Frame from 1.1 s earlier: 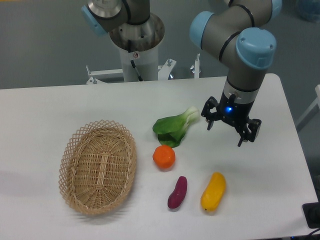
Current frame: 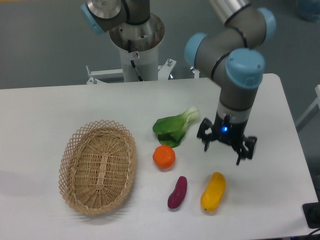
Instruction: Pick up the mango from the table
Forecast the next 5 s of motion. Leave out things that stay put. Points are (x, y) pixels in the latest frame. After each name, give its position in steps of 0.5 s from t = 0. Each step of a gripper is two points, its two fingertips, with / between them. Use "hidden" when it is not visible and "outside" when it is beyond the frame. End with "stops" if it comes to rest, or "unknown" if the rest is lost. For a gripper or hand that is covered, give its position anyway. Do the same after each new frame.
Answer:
yellow mango: (214, 191) (214, 191) (214, 191) (214, 191) (214, 191) (212, 190) (207, 186) (202, 181) (194, 172) (183, 160) (183, 160)
gripper: (236, 160)/(207, 148) (237, 187)/(208, 175) (231, 195)/(204, 183) (227, 195)/(201, 183) (226, 199)/(200, 187) (222, 199)/(203, 190) (221, 198)/(207, 192) (223, 194)/(209, 189) (195, 173)/(179, 168) (191, 165)/(174, 160) (191, 165)/(175, 161)

